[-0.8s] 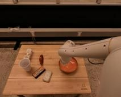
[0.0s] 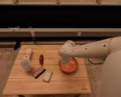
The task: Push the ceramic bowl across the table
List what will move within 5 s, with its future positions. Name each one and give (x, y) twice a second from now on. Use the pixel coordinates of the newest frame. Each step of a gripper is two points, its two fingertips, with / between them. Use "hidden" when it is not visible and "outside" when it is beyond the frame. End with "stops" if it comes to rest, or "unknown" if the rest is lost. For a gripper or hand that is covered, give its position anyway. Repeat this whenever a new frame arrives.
robot's right gripper: (64, 65)/(65, 64) (64, 65)/(65, 64) (64, 65)/(65, 64) (64, 65)/(65, 64) (64, 65)/(65, 64) (64, 65)/(65, 64) (64, 65)/(65, 64) (65, 63)/(66, 63) (66, 63)/(67, 63) (68, 61)/(69, 61) (69, 59)/(70, 59)

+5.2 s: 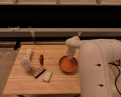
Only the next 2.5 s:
orange ceramic bowl: (68, 64) (69, 61) (69, 59) (70, 57) (70, 56) (71, 54)
robot's right gripper: (70, 58)/(70, 58) (70, 55)/(71, 55) (70, 53)/(71, 53) (71, 51)/(71, 51) (72, 50)/(72, 49) (72, 49)/(72, 49)

